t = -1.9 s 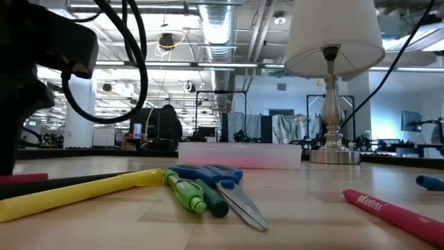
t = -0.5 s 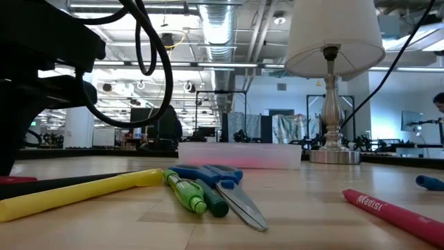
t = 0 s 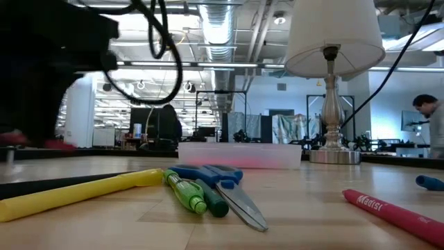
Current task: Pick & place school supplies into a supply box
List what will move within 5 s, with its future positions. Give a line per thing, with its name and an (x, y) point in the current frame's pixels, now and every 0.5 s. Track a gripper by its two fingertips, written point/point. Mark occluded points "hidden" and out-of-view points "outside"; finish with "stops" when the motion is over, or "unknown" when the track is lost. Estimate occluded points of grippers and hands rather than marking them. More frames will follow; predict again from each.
red crayon: (32, 142) (165, 114) (211, 121) (220, 123) hidden hidden hidden hidden hidden hidden hidden
blue crayon: (433, 184) (433, 184) (433, 184) (433, 184) (433, 184) (433, 184) (433, 184) (433, 184) (430, 182) (398, 168) (298, 132)
robot's left gripper: (46, 144)/(43, 145) (173, 116)/(173, 117) (223, 120)/(223, 120) (224, 122)/(224, 122) (223, 121)/(223, 123) (157, 136)/(149, 136) (20, 128)/outside outside outside outside outside
robot's right gripper: outside (374, 2)/(359, 7) (382, 19)/(366, 23) (383, 19)/(367, 23) (384, 20)/(368, 25) outside/(431, 94) outside/(442, 145) (438, 192)/(419, 186) (437, 197)/(431, 195) (409, 180)/(408, 179) (279, 129)/(279, 129)

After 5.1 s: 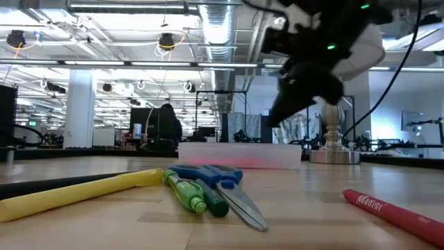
blue crayon: (275, 124) (278, 139) hidden hidden hidden hidden hidden hidden hidden hidden hidden
robot's left gripper: outside outside (9, 83)/outside (97, 149)/(92, 156) (72, 145)/(54, 150) (106, 118)/(81, 123) (134, 131)/(119, 135) (138, 162)/(125, 166) (134, 175)/(123, 179) (116, 175)/(107, 179) (93, 172)/(84, 176)
robot's right gripper: (267, 126)/(267, 126) (273, 141)/(273, 140) (273, 140)/(272, 138) (281, 76)/(278, 77) (324, 62)/(320, 61) (328, 57)/(323, 56) stops

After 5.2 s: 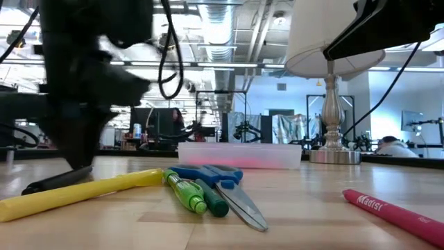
black pen: (58, 181) (59, 181) (59, 181) (60, 181) (83, 179) (92, 177) (91, 177) (74, 174) (74, 177) (79, 178) (83, 178)
yellow highlighter: (80, 192) (80, 192) (80, 192) (80, 192) (147, 195) (181, 194) (192, 191) stops
light green pen: (186, 192) (186, 192) (186, 192) (186, 192) (191, 191) (200, 186) (209, 183) stops
dark green crayon: (212, 198) (212, 198) (212, 198) (212, 198) (218, 198) (223, 198) (227, 198) stops
blue-handled scissors: (223, 189) (223, 189) (223, 189) (223, 189) (223, 189) (227, 188) (233, 188) stops
robot's left gripper: (79, 167)/(69, 171) (84, 145)/(73, 148) (87, 157)/(72, 161) (87, 162)/(71, 166) (90, 193)/(73, 198) (75, 192)/(63, 195) (69, 192)/(59, 195) (65, 180)/(54, 182) (54, 170)/(53, 170) (74, 175)/(61, 177) (72, 184)/(69, 185)
robot's right gripper: (329, 56)/(324, 55) (329, 56)/(324, 55) (326, 55)/(322, 54) (317, 72)/(313, 72) stops

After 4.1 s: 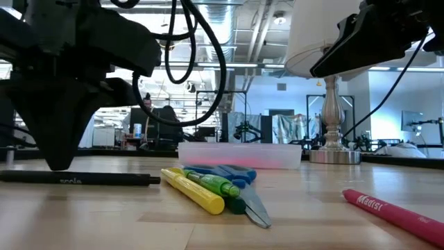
black pen: (75, 178) (80, 178) (84, 178) (88, 178) (89, 178) (102, 150) (152, 124) (221, 112) (240, 123) hidden hidden
robot's left gripper: (57, 169)/(57, 169) (77, 178)/(62, 181) (72, 184)/(70, 185) (78, 184)/(72, 186) (74, 186)/(71, 187) (76, 159)/(72, 159) (175, 93)/(173, 94) (224, 110)/(225, 111) (235, 121)/(236, 122) (230, 134)/(233, 138) (214, 124)/(212, 129)
robot's right gripper: (314, 74)/(310, 74) (314, 74)/(311, 74) (314, 74)/(310, 74) (314, 74)/(310, 74) (314, 74)/(310, 74) (314, 75)/(311, 74) (315, 75)/(311, 74) (316, 77)/(312, 76) (317, 78)/(313, 77) (319, 86)/(315, 84) (317, 84)/(313, 83)

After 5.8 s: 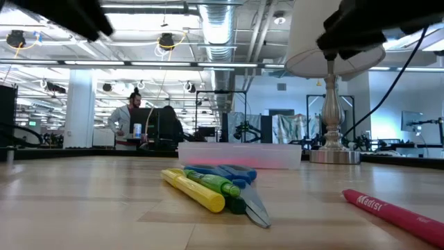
red Madisi crayon: (398, 217) (398, 217) (398, 217) (398, 217) (398, 217) (397, 217) (391, 217) (390, 216) (389, 215) (395, 209) (399, 203)
robot's left gripper: (113, 35)/(100, 40) (89, 59)/(80, 64) (95, 49)/(87, 57) (95, 47)/(87, 54) (91, 53)/(81, 59) (91, 54)/(80, 61) (91, 54)/(80, 61) (91, 55)/(81, 62) stops
robot's right gripper: (334, 33)/(319, 44) (343, 91)/(317, 104) (316, 67)/(320, 89) (369, 119)/(378, 133) (367, 148)/(376, 157) (355, 146)/(366, 156) (373, 213)/(385, 219) (363, 222)/(375, 226) (381, 234)/(391, 236) outside/(425, 249) (430, 240)/(406, 225)

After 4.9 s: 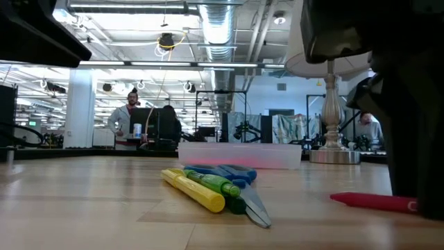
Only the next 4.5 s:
red Madisi crayon: (400, 204) (398, 200) (397, 196) (359, 170) (312, 139) (264, 108) (241, 117) (219, 126) (215, 129) (219, 136)
robot's left gripper: (90, 57)/(79, 64) (90, 58)/(79, 64) (88, 61)/(76, 68) (88, 61)/(76, 68) (88, 61)/(76, 68) (88, 61)/(76, 68) (87, 62)/(75, 69) (84, 67)/(71, 74) stops
robot's right gripper: (438, 248)/(412, 232) (407, 226)/(393, 219) (399, 219)/(398, 218) (396, 218)/(395, 218) (335, 161)/(334, 161) (267, 111)/(267, 111) (226, 121)/(226, 121) (219, 128)/(219, 127) (215, 131)/(215, 130) (221, 138)/(221, 138)

